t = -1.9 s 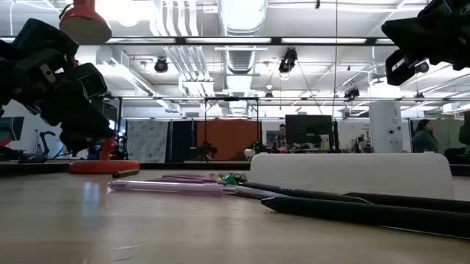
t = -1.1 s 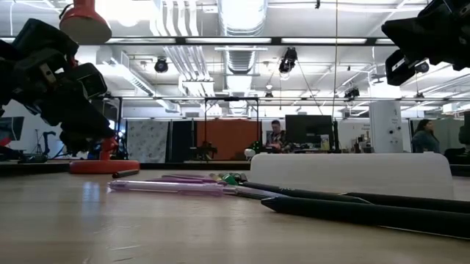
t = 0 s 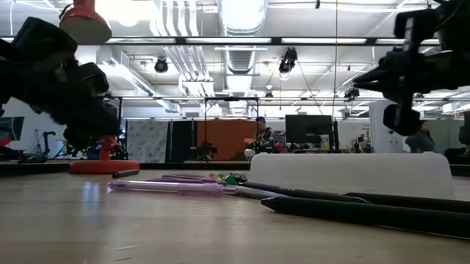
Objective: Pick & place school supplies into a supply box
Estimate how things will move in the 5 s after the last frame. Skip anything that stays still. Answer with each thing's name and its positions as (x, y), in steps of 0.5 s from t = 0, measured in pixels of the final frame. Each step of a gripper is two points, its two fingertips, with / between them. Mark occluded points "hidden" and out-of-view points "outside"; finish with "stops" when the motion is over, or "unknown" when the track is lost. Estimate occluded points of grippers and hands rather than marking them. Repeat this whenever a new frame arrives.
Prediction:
translucent plastic supply box: (351, 177) (351, 177) (351, 177) (351, 177) (346, 176) (340, 176) (334, 175) (326, 175) (309, 174) (297, 173) (293, 173)
clear pink pen: (172, 188) (172, 188) (172, 188) (172, 188) (170, 188) (168, 188) (162, 188) (156, 188) stops
purple-handled scissors: (214, 186) (214, 186) (214, 186) (214, 186) (212, 186) (209, 186) (200, 185) (192, 185) stops
green correction tape: (233, 178) (233, 178) (233, 178) (233, 178) (227, 178) (222, 178) (210, 177) (202, 177) (200, 177) (197, 177) (195, 177)
yellow utility knife: (218, 178) (218, 178) (218, 178) (218, 178) (213, 178) (209, 178) (193, 179) (181, 179) stops
robot's left gripper: (122, 133)/(121, 126) (142, 83)/(142, 74) (141, 85)/(143, 77) (178, 62)/(182, 54) (199, 114)/(201, 114) (226, 143)/(226, 143) (246, 158)/(246, 158) (247, 158)/(248, 157) (235, 149)/(236, 149) (227, 158)/(228, 157) (228, 155)/(229, 155)
robot's right gripper: (351, 84)/(351, 85) (340, 84)/(340, 85) (374, 107)/(383, 112) (426, 117)/(440, 118) (416, 167)/(432, 168) (401, 179)/(417, 184) (357, 159)/(369, 166) (299, 95)/(305, 104) (364, 164)/(377, 170) (346, 136)/(353, 144) (393, 136)/(396, 145)

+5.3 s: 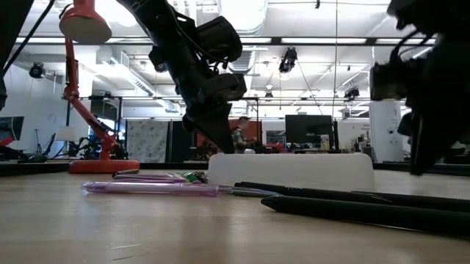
translucent plastic supply box: (291, 173) (279, 165) (262, 142) (278, 132) (309, 148) (340, 164) (357, 171) (366, 171) (323, 169) (312, 169) (312, 169)
green correction tape: (193, 177) (188, 177) (181, 176) stops
yellow utility knife: (179, 179) (176, 179) (170, 179) stops
robot's left gripper: (229, 155)/(230, 154) (231, 154)/(232, 154) (250, 133)/(251, 132) (260, 113)/(260, 112) (244, 94)/(245, 93) (223, 105)/(223, 104) (219, 107)/(220, 106) (215, 110)/(215, 110) (173, 122)/(173, 122) (128, 154)/(132, 154) (115, 170)/(131, 170)
robot's right gripper: (419, 174)/(415, 177) (361, 183)/(362, 182) (328, 125)/(331, 125) (301, 73)/(305, 74) (247, 70)/(251, 72) (278, 92)/(281, 94) (352, 147)/(351, 148) (335, 175)/(332, 172) (266, 134)/(266, 133) (298, 108)/(307, 107) (309, 123)/(322, 121)

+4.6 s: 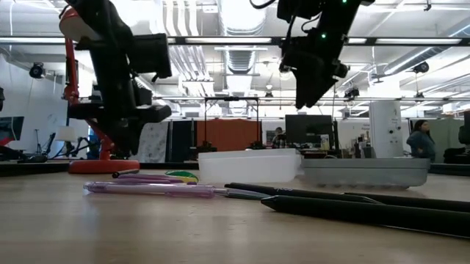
dark slim marker: (126, 173) (125, 173) (124, 173) (133, 169) (188, 116) (227, 120) (242, 138) hidden hidden hidden hidden
robot's left gripper: (130, 153)/(135, 153) (117, 174)/(132, 173) (128, 180)/(132, 180) (132, 179)/(133, 179) (198, 111)/(199, 110) (248, 122)/(249, 121) (240, 145)/(243, 144) (232, 141)/(241, 137) (163, 142)/(159, 143) (144, 173)/(135, 176) (139, 187)/(131, 189)
robot's right gripper: (299, 110)/(309, 108) (312, 127)/(326, 124) (321, 128)/(333, 125) (326, 129)/(337, 126) (327, 129)/(339, 127) (353, 106)/(369, 105) (378, 110)/(395, 109) (375, 110)/(390, 110) (350, 101)/(358, 104) stops

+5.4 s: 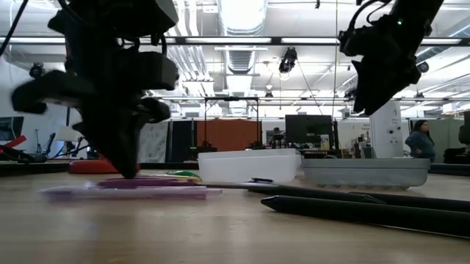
clear pink pen: (130, 193) (126, 193) (123, 194) stops
purple-handled scissors: (183, 184) (182, 184) (181, 185) (181, 185) (182, 185) (146, 174) (151, 161) (200, 152) (249, 143) (235, 167) (231, 172)
robot's left gripper: (127, 177)/(127, 177) (128, 160)/(127, 160) (143, 174)/(128, 178) (149, 157)/(138, 158) (129, 202)/(115, 207) (118, 206)/(113, 208) (130, 109)/(130, 106) (237, 106)/(240, 102) (259, 135)/(263, 132) (229, 167)/(234, 164) (235, 152)/(245, 145)
robot's right gripper: (356, 113)/(367, 115) (360, 119)/(368, 120) (363, 124)/(371, 125) (364, 128)/(373, 128) (364, 129)/(374, 129) (366, 130)/(375, 130) (368, 134)/(378, 133) (362, 130)/(379, 134) (366, 130)/(384, 133) (371, 132)/(388, 133) (373, 134)/(389, 135)

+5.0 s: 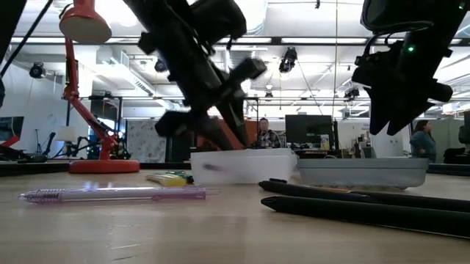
black pen: (416, 202) (416, 202) (416, 202) (416, 202) (417, 201) (408, 197) (352, 180) (297, 163) (264, 153) hidden hidden
robot's left gripper: (235, 152)/(245, 145) (183, 131)/(179, 131) (168, 127)/(162, 127) (164, 124)/(160, 125) (148, 117)/(143, 117) (158, 100)/(156, 98) (147, 103)/(146, 99) (138, 103)/(135, 98) (134, 108)/(131, 104) (146, 99)/(145, 94) (149, 104)/(152, 98)
robot's right gripper: (373, 134)/(389, 135) (384, 141)/(393, 139) (439, 118)/(436, 135) (445, 160)/(467, 173) outside outside (376, 85)/(378, 87) (249, 109)/(256, 114) (292, 101)/(315, 112) (374, 120)/(398, 131) (333, 116)/(356, 121)

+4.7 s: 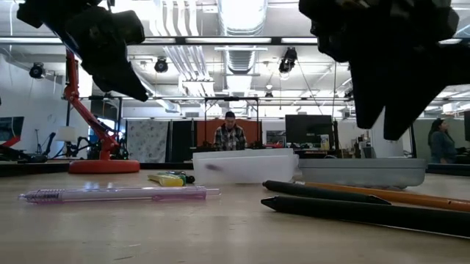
translucent plastic supply box: (308, 169) (308, 169) (308, 169) (303, 169) (298, 169) stops
black pen with white logo: (325, 194) (325, 194) (325, 194) (325, 194) (325, 194) (325, 194) (325, 194) (325, 194) (325, 194) (293, 194) (268, 195)
orange pen: (388, 195) (388, 195) (389, 195) (359, 177) (329, 159) (367, 184) (390, 198) (391, 198) (393, 197) (357, 169) (305, 128)
robot's left gripper: (146, 99)/(145, 95) (151, 105)/(153, 100) (149, 108)/(152, 103) (150, 107)/(152, 102) (150, 107)/(152, 102) (149, 107)/(151, 101) (143, 111)/(145, 106) stops
robot's right gripper: (363, 129)/(387, 139) (348, 120)/(369, 126) (389, 200)/(412, 198) (385, 212)/(389, 211) (351, 121)/(351, 121) (276, 76)/(277, 76) (361, 129)/(375, 134) (366, 207)/(405, 208) (395, 239)/(399, 238) (345, 211)/(346, 211) (288, 100)/(288, 101)

